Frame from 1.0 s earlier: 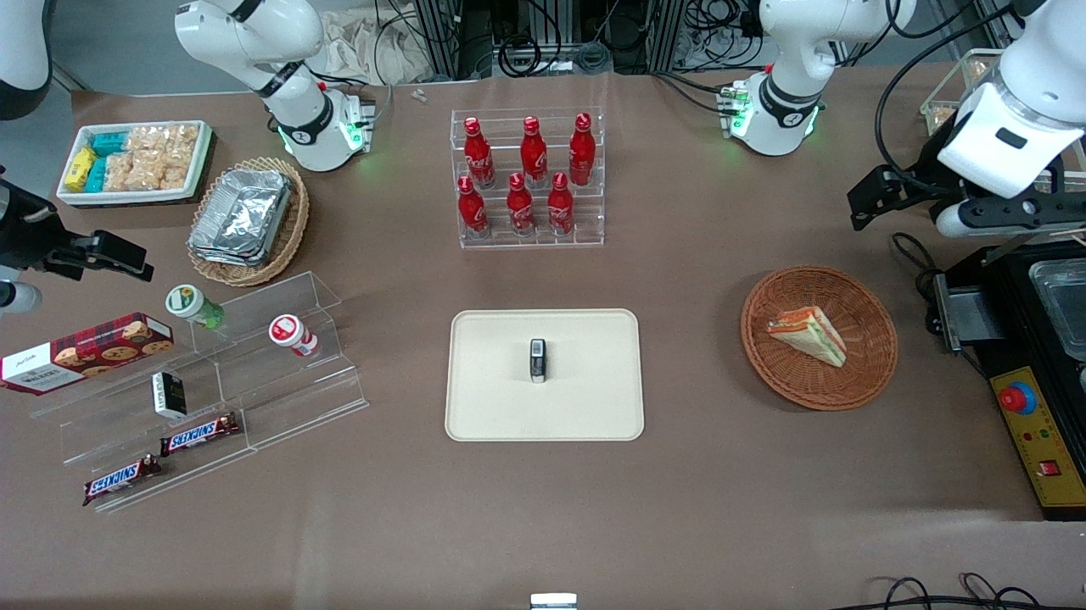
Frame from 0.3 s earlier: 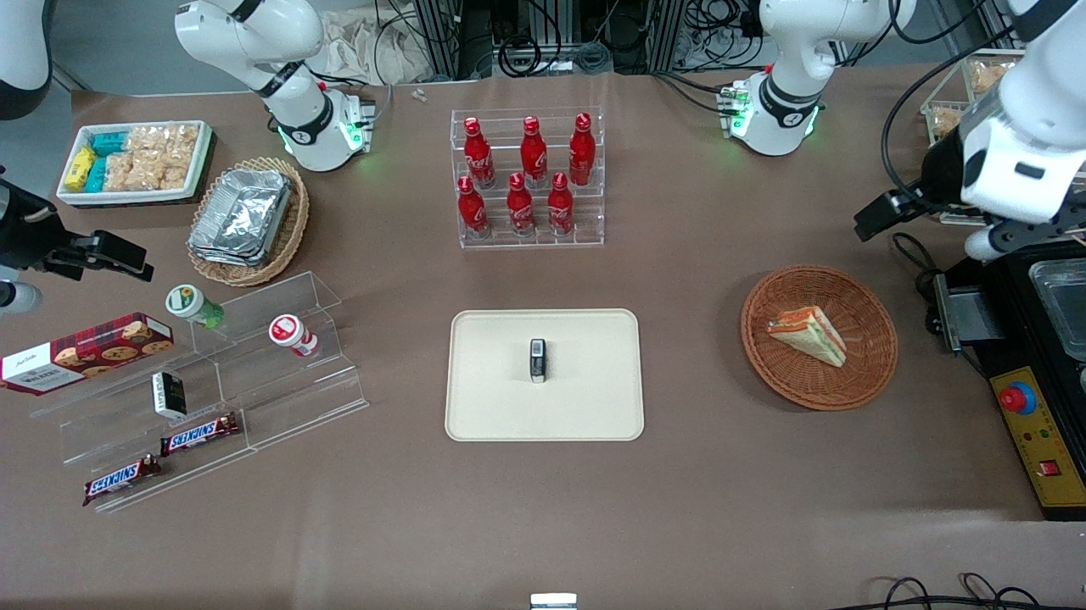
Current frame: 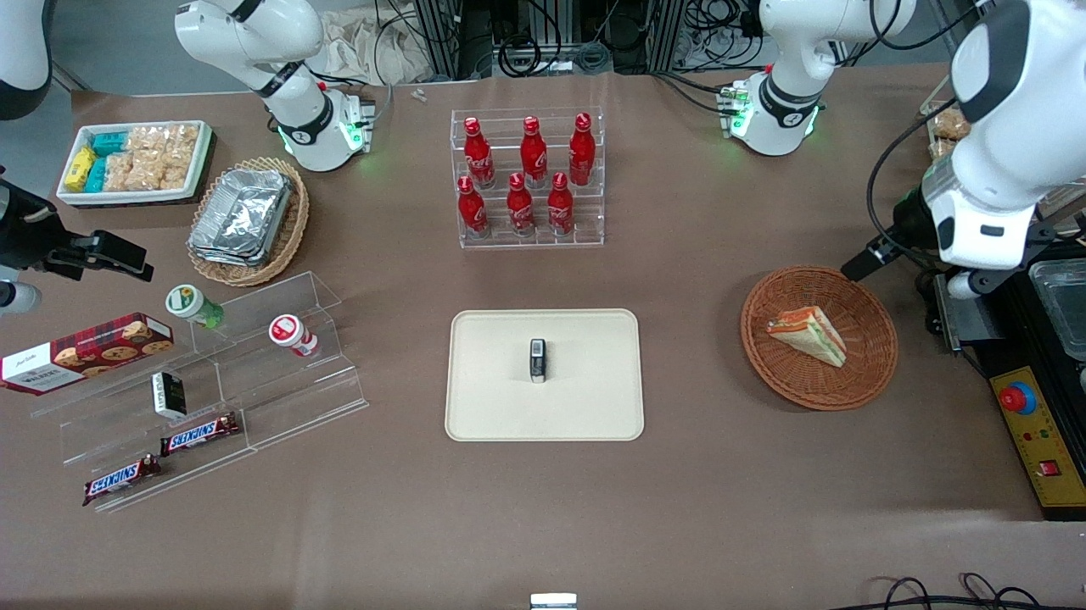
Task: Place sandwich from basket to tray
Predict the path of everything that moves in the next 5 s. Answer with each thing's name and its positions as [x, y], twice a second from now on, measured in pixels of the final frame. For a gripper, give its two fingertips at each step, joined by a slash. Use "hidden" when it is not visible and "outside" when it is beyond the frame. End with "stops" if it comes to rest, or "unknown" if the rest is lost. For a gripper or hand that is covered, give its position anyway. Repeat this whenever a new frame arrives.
wrapped triangular sandwich: [809, 334] [809, 334] [809, 334] [811, 336] [808, 321] [762, 320] [681, 343] [652, 357] [624, 369] stops
gripper: [849, 276]/[892, 242] [826, 319]/[850, 281] [805, 348]/[824, 310] [801, 349]/[812, 327] [825, 323]/[832, 315] [725, 289]/[736, 287] [670, 316]/[680, 318] [633, 340]/[643, 341] [617, 346]/[627, 348] [611, 351]/[620, 352] [597, 352]/[630, 357]

